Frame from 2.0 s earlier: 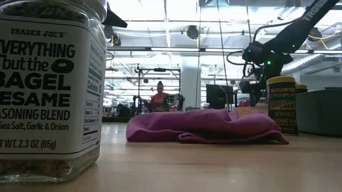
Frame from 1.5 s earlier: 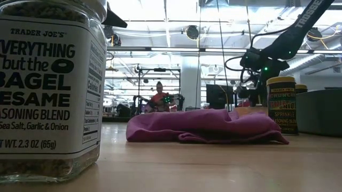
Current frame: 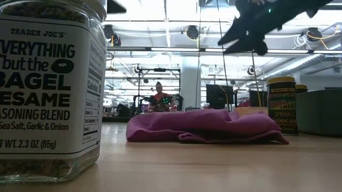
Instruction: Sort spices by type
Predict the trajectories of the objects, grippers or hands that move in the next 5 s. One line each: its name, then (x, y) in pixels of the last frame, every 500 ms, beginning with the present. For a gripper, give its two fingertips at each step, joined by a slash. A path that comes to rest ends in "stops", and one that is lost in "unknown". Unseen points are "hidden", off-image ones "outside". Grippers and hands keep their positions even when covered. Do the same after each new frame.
white-lidded bagel seasoning jar: (47, 88) (47, 88) (47, 88) (47, 88) (47, 88) (47, 88) (46, 88) (46, 88) (38, 73) (29, 55) (20, 36)
robot's left gripper: (127, 15)/(126, 14) outside outside outside (107, 13)/outside (97, 21)/outside (103, 26)/outside (106, 50)/(58, 5) (110, 51)/(88, 29) (99, 2)/outside (27, 21)/(35, 13)
robot's right gripper: (219, 45)/(224, 52) (224, 38)/(228, 43) (232, 46)/(234, 51) (235, 13)/(234, 21) (238, 13)/(237, 21) (238, 14)/(238, 23) (239, 15)/(238, 23) (236, 23)/(236, 31) stops

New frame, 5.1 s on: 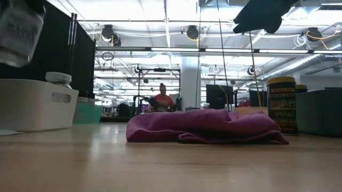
white-lidded bagel seasoning jar: (19, 33) (20, 54) (22, 75) (24, 93) (26, 96) (28, 100) stops
robot's left gripper: (30, 25)/(39, 18) (28, 48)/(39, 48) (39, 52)/(50, 52) (35, 70)/(48, 72) (32, 73)/(49, 77) (29, 65)/(42, 69) (38, 55)/(38, 55) (35, 71)/(35, 71) (38, 75)/(38, 75) (33, 75)/(33, 75) (12, 64)/(11, 64)

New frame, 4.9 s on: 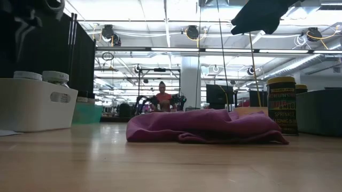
robot's left gripper: (16, 64)/(16, 64) (16, 71)/(16, 71) (29, 76)/(29, 76) (35, 69)/(35, 69) (53, 79)/(53, 79) (57, 79)/(56, 79) (62, 71)/(62, 71) (107, 36)/(106, 36) (141, 39)/(140, 39) (149, 34)/(149, 34) (149, 42)/(148, 42)
robot's right gripper: (232, 25)/(233, 32) (232, 24)/(233, 32) (232, 24)/(233, 32) (232, 25)/(233, 32) (232, 25)/(233, 32) (232, 25)/(233, 32) (229, 32)/(229, 39) (219, 35)/(223, 42) (216, 48)/(222, 51) (240, 45)/(243, 51) (272, 51)/(279, 55)

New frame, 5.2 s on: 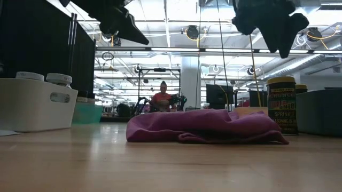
black spice can with yellow lid: (282, 106) (282, 106) (282, 106) (282, 106) (282, 105) (281, 102) (280, 95) (285, 70) (299, 44) (336, 77) (335, 98)
robot's right gripper: (274, 54)/(283, 58) (265, 56)/(282, 61) (267, 65)/(287, 68) (269, 78)/(290, 79) (264, 83)/(285, 86) (267, 90)/(285, 91) (272, 95)/(284, 96) (282, 51)/(291, 54) (292, 33)/(302, 38) (335, 71)/outside (326, 87)/(337, 87)

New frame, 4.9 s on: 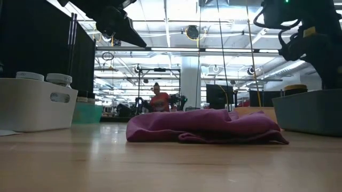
black spice can with yellow lid: (338, 98) (325, 102) (324, 104) (322, 105) stops
robot's left gripper: (146, 48)/(146, 48) (146, 48)/(146, 48) (143, 51)/(143, 51) outside outside (78, 3)/(78, 2) (89, 40)/(89, 40) stops
robot's right gripper: (334, 87)/outside (317, 90)/(328, 91) (315, 93)/(328, 92) (240, 34)/(248, 38) (241, 6)/(240, 16) outside/(263, 4) (280, 15)/(273, 19) (281, 10)/(274, 15) (279, 14)/(272, 18) stops

